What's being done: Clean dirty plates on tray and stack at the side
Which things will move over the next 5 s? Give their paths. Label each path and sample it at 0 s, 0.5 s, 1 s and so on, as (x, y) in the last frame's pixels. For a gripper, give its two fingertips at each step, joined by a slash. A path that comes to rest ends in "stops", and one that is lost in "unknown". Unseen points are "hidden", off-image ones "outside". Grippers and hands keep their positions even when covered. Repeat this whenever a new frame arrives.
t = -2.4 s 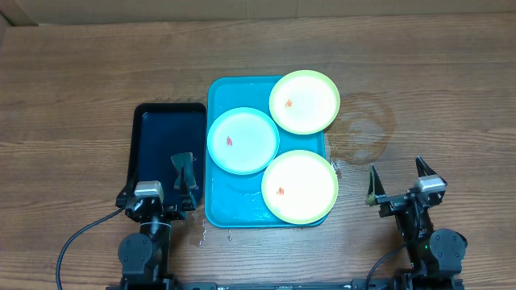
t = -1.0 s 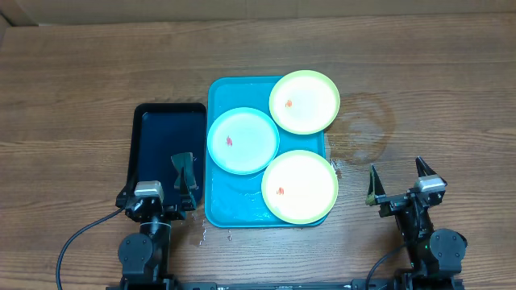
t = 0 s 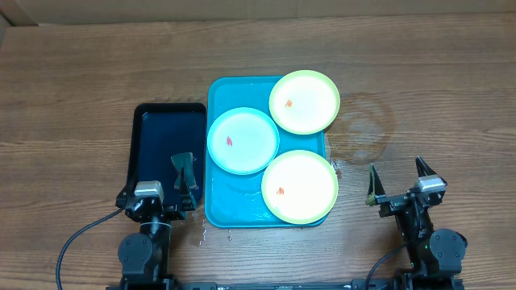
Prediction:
robot's left gripper: (138, 172)/(181, 169) (138, 172)/(181, 169) (138, 172)/(181, 169) (138, 172)/(181, 169) (138, 172)/(181, 169) (138, 172)/(181, 169) (138, 172)/(181, 169) (138, 171)/(181, 169) (137, 170)/(180, 167) (133, 168)/(176, 163) (106, 164)/(159, 166)

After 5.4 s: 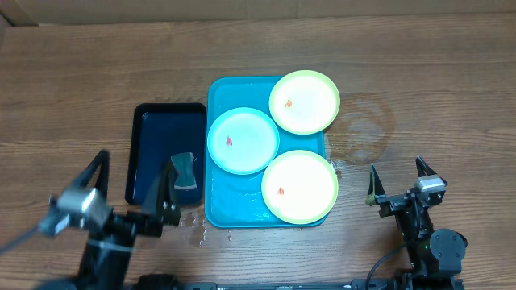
robot's left gripper: (107, 151)/(164, 159) (152, 124)/(196, 121) (177, 148)/(177, 148) (164, 156)/(164, 156) (172, 172)/(174, 172) (174, 162)/(176, 161) (172, 160)/(178, 158) stops

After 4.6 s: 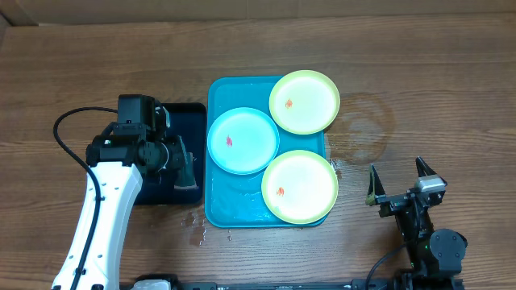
robot's left gripper: (171, 159)/(179, 157) (171, 160)/(179, 158) (171, 156)/(179, 154) (171, 156)/(179, 154) (175, 147)/(175, 147) (171, 156)/(175, 155) (174, 167)/(181, 165) (172, 175)/(195, 169) (176, 178)/(194, 173) (176, 166)/(192, 161) (185, 173)/(186, 173)

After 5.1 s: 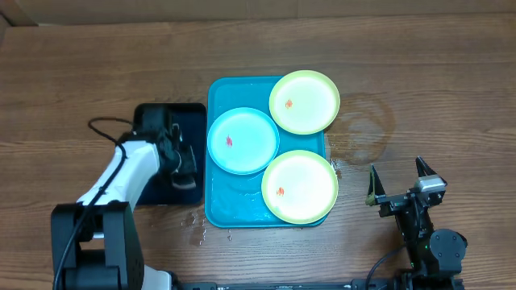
dark green sponge: (183, 170) (173, 153) (170, 146) (169, 145) (171, 147) (171, 147) (173, 144) (176, 141) (179, 137) (180, 135) (180, 133)
robot's left gripper: (182, 170)/(183, 170) (171, 151)/(171, 151) (170, 150)/(170, 150) (167, 140)/(167, 140) (169, 144)/(169, 144) (169, 144)/(169, 143) (172, 143)/(172, 143) (179, 142)/(179, 142) (181, 137)/(181, 137) (181, 134)/(181, 133) (181, 130)/(181, 130)

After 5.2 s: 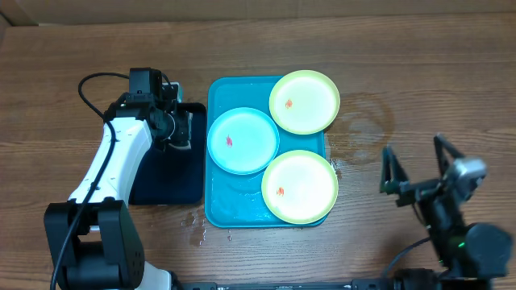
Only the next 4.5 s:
dark green sponge: (181, 131) (181, 132) (183, 138) (185, 144) stops
robot's left gripper: (181, 130)/(181, 130) (181, 130)/(181, 130) (183, 141)/(185, 141) (178, 144)/(187, 143) (178, 142)/(187, 141) (178, 142)/(187, 141) (179, 141)/(187, 140) (180, 140)/(185, 140) (179, 143)/(186, 143) (180, 137)/(188, 137)
robot's right gripper: (382, 142)/(431, 131) (360, 91)/(398, 89) (313, 118)/(334, 122) (283, 143)/(302, 144) (277, 138)/(290, 139) (275, 141)/(285, 142) (272, 142)/(281, 143) (274, 141)/(281, 141) (281, 145)/(281, 145) (281, 145)/(281, 145)

